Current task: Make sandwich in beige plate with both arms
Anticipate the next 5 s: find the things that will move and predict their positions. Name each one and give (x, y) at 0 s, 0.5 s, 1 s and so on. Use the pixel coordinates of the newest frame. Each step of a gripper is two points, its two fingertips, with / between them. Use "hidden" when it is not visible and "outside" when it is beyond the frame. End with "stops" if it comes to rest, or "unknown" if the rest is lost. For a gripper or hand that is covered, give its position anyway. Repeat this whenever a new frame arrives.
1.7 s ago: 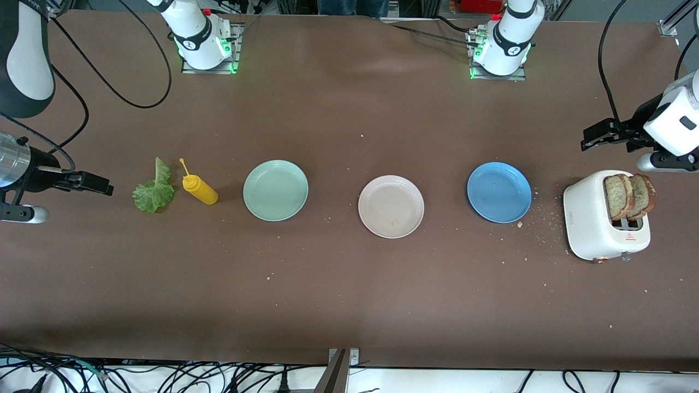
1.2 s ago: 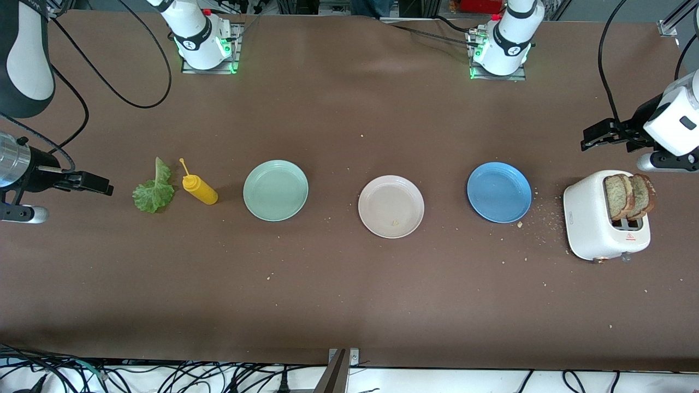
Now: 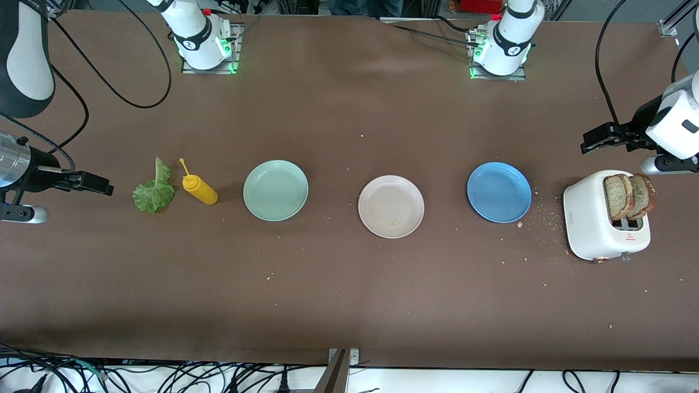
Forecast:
bread slice: (618, 199) (618, 199) (618, 199) (618, 199) (618, 199) (618, 199) (618, 199) (618, 199) (624, 199) (594, 202) (514, 202)
robot's left gripper: (584, 149)/(625, 147) (593, 156)/(635, 151) (602, 167)/(641, 159) (605, 178)/(641, 171) (613, 193)/(649, 187) (606, 204)/(639, 200) (605, 206)/(636, 202) (615, 201)/(626, 201) (631, 201)/(635, 201) (620, 199)/(623, 200) (528, 205)/(530, 206)

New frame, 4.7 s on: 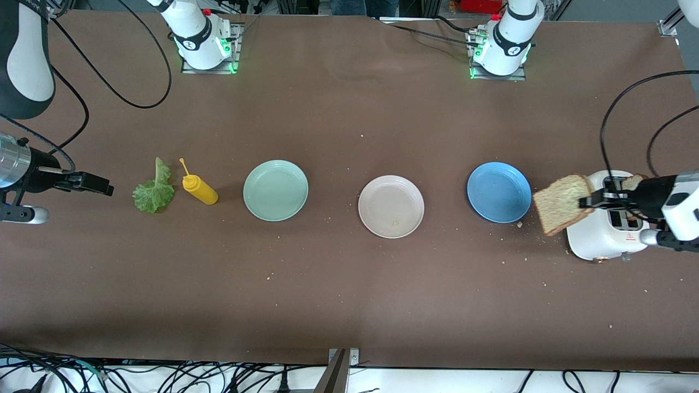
bread slice: (564, 204) (475, 201) (434, 202) (406, 202) (395, 199) (386, 198) (385, 204) (393, 209) stops
yellow mustard bottle: (199, 189) (199, 189) (199, 189) (199, 189) (199, 189) (199, 189) (199, 189) (199, 189) (199, 190) (197, 196) (198, 203)
robot's left gripper: (578, 203)/(581, 204) (482, 202)/(484, 203) (434, 206)/(436, 207) (413, 205)/(415, 205) (400, 201)/(402, 202) (393, 202)/(394, 202) (393, 206)/(400, 210) (402, 212)/(416, 218) (427, 221)/(444, 225) (493, 236)/(515, 237) (545, 234)/(576, 232)
robot's right gripper: (72, 188)/(110, 192) (88, 193)/(123, 187) (97, 202)/(122, 179) (122, 205)/(133, 175) (142, 205)/(147, 175) (163, 209)/(167, 179) (178, 209)/(181, 180) (189, 201)/(191, 172) (197, 202)/(199, 174) (206, 201)/(208, 186) (207, 214)/(208, 206)

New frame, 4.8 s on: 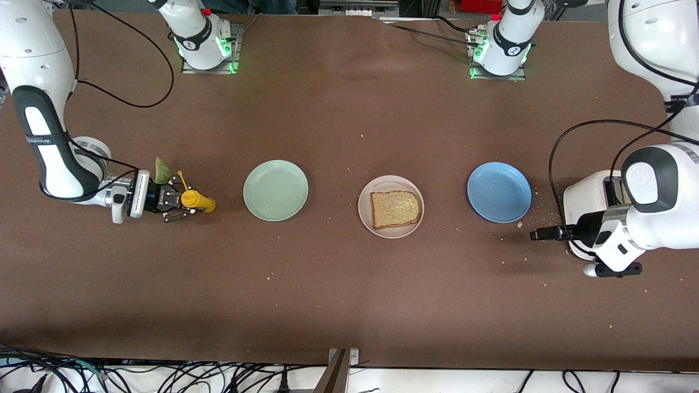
yellow mustard bottle: (197, 200) (199, 208) (204, 216) (247, 205) (296, 191) (315, 192) (335, 193) (343, 197) (338, 201) (301, 213) (248, 220)
robot's left gripper: (531, 236)/(558, 235) (565, 227)/(601, 225) (588, 215)/(629, 213) (580, 211)/(621, 210) (578, 210)/(618, 210) (577, 210)/(617, 210) (576, 210)/(616, 210) (574, 210)/(614, 210) stops
robot's right gripper: (205, 208)/(207, 198) (204, 214)/(204, 211) (204, 215)/(205, 212) (233, 203)/(235, 200) (282, 193)/(283, 190) (317, 196)/(317, 194) (332, 197)/(332, 195) (337, 202)/(337, 200) (332, 205)/(332, 202) (304, 220)/(304, 217) (234, 228)/(234, 225)

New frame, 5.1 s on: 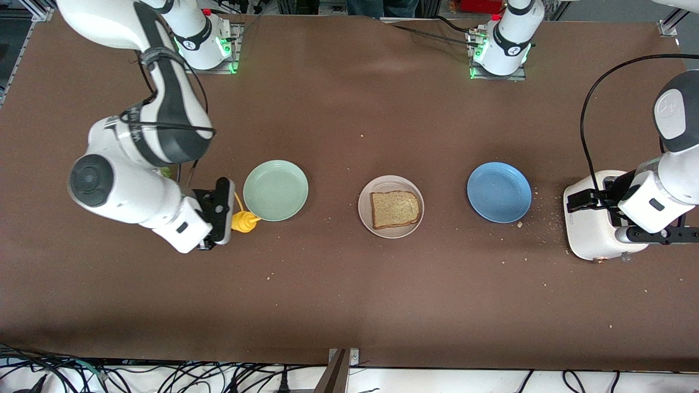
yellow mustard bottle: (242, 221) (204, 217) (184, 207) (188, 195) stops
robot's right gripper: (229, 229)/(229, 225) (193, 228)/(193, 225) (191, 212)/(191, 209) (197, 196)/(197, 194) (199, 196)/(199, 194) (195, 206)/(198, 188) (165, 214)/(169, 184) (130, 220)/(133, 187) (98, 217)/(107, 184) (49, 214)/(76, 187) (33, 207)/(68, 195)

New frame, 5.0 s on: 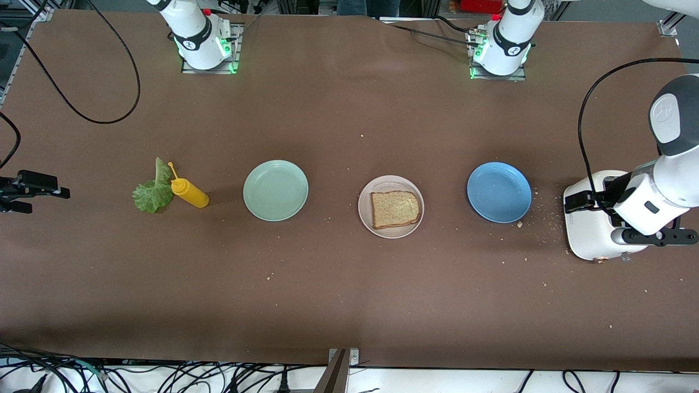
green lettuce leaf: (154, 190) (154, 190) (154, 190) (154, 190) (154, 190) (153, 189) (153, 188) (151, 188) (132, 190) (114, 193) (149, 194)
robot's right gripper: (33, 208)/(68, 195) (36, 196)/(73, 198) (81, 192)/(117, 198) (114, 179)/(144, 186) (130, 173)/(158, 181) (137, 175)/(164, 183) (149, 178)/(164, 183) (153, 181)/(157, 182) (137, 182)/(140, 183) (110, 182)/(115, 182) (154, 183)/(159, 183)

